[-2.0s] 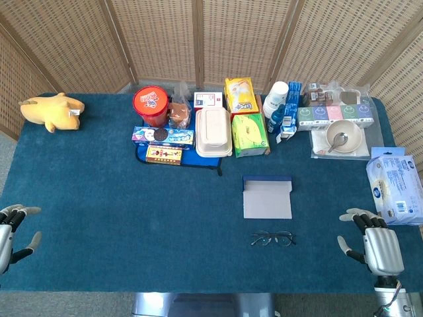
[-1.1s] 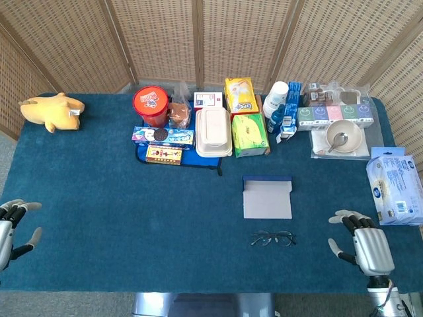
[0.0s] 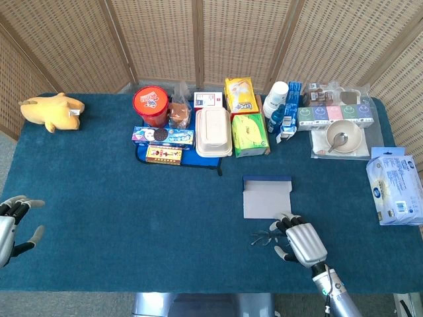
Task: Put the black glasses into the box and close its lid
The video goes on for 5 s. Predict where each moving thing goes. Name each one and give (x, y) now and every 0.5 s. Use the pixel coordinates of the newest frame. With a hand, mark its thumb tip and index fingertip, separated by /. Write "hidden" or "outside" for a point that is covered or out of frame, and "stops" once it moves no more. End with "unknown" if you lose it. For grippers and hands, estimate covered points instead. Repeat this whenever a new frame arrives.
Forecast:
black glasses: (273, 238) (273, 238) (273, 238) (273, 238) (272, 237) (271, 226) (271, 213) (272, 203) (272, 197) stops
left robot hand: (42, 227)/(44, 203) (44, 228)/(46, 205) (40, 228)/(42, 205) (36, 229)/(37, 205) (33, 230)/(34, 206) (31, 229)/(31, 205) (29, 230)/(29, 206) stops
right robot hand: (276, 247)/(271, 229) (274, 242)/(270, 227) (276, 241)/(272, 229) (274, 240)/(274, 233) (271, 240)/(275, 236) (267, 226)/(272, 223) (271, 215)/(275, 210) (278, 203)/(275, 197) (276, 197)/(273, 183) (276, 197)/(270, 186) (275, 198)/(265, 176)

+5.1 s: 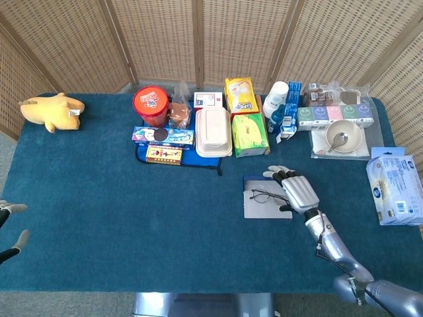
black glasses: (271, 199) (271, 199) (271, 199) (269, 198) (268, 198) (268, 198) (268, 197) (270, 193) (270, 189) (272, 186) (274, 187)
right robot hand: (275, 199)/(264, 174) (275, 196)/(269, 158) (278, 191)/(273, 156) (274, 191)/(269, 158) (270, 194)/(263, 159) (267, 198)/(259, 165) (270, 197)/(263, 165) (272, 193)/(266, 160) (272, 188)/(266, 154) (274, 185)/(269, 150) (276, 186)/(271, 153)

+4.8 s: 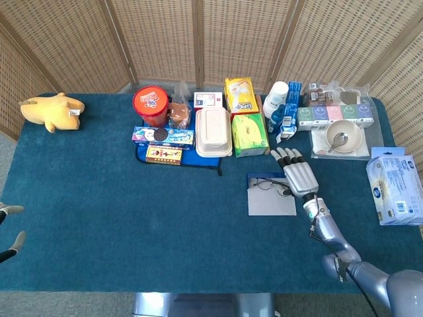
left robot hand: (23, 232)/(22, 209) (26, 232)/(26, 208) (24, 232)/(24, 209) (23, 233)/(22, 209) (22, 233)/(21, 209) (21, 234)/(20, 210) (24, 233)/(24, 210) (26, 234)/(26, 211) (29, 235)/(29, 211) stops
right robot hand: (276, 185)/(272, 151) (278, 189)/(270, 155) (280, 186)/(274, 154) (278, 184)/(272, 151) (275, 182)/(267, 149) (277, 181)/(269, 147) (276, 183)/(269, 151) (267, 189)/(263, 157) (262, 192)/(260, 161) (260, 195)/(257, 168) (260, 196)/(258, 170)

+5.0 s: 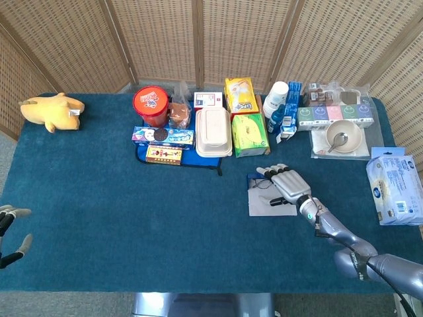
black glasses: (273, 184) (277, 192) (280, 203) (283, 207) (283, 207) (285, 213) (286, 224) (285, 234) (285, 236) (285, 237) (290, 244)
blue glasses box with grey lining: (272, 195) (276, 202) (282, 215) (284, 219) (284, 219) (285, 225) (286, 236) (286, 246) (287, 249) (287, 250) (292, 255)
right robot hand: (260, 196)/(258, 170) (264, 201)/(261, 174) (266, 213)/(263, 187) (270, 219)/(267, 192) (269, 217)/(267, 190) (273, 223)/(271, 196) (275, 234)/(272, 206) (274, 244)/(269, 215) (274, 249)/(268, 219) (264, 251)/(258, 223) (264, 255)/(259, 227)

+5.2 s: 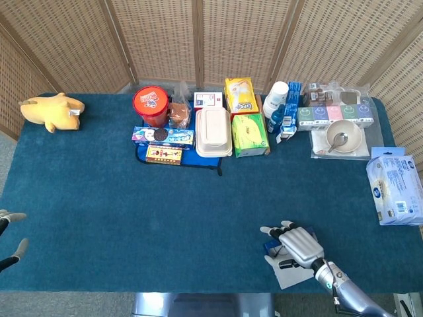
black glasses: (292, 248) (299, 250) (303, 254) (307, 259) (309, 260) (310, 261) (311, 262) (314, 265) stops
blue glasses box with grey lining: (295, 258) (301, 262) (305, 266) (308, 270) (310, 273) (311, 273) stops
left robot hand: (26, 240)/(25, 216) (29, 239)/(29, 215) (28, 239)/(28, 215) (30, 239)/(30, 215) (31, 239)/(31, 215) (32, 239)/(32, 215) (34, 238)/(34, 215) (35, 238)/(36, 214) (33, 240)/(34, 215) (30, 242)/(30, 217) (23, 239)/(21, 214)
right robot hand: (266, 257)/(261, 229) (276, 256)/(272, 228) (278, 260)/(275, 232) (282, 262)/(279, 234) (285, 263)/(283, 235) (289, 262)/(287, 234) (294, 262)/(293, 234) (298, 262)/(298, 235) (298, 256)/(297, 226) (310, 252)/(308, 217) (324, 264)/(321, 227)

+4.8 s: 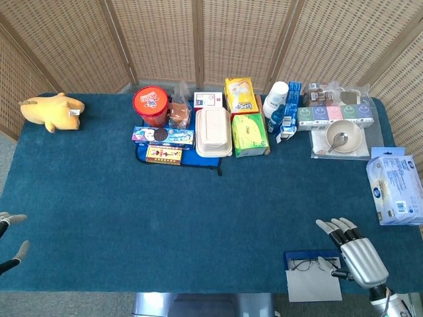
left robot hand: (27, 242)/(26, 217) (19, 236)/(17, 211) (18, 235)/(14, 209) (15, 234)/(10, 207) (15, 234)/(10, 206) (14, 234)/(8, 206) (14, 234)/(8, 206) (15, 234)/(9, 206) (14, 236)/(7, 208) stops
right robot hand: (319, 258)/(317, 221) (330, 272)/(328, 234) (338, 278)/(337, 240) (346, 286)/(344, 249) (345, 295)/(343, 258) (343, 298)/(340, 261) (342, 301)/(340, 264) (343, 302)/(340, 265) stops

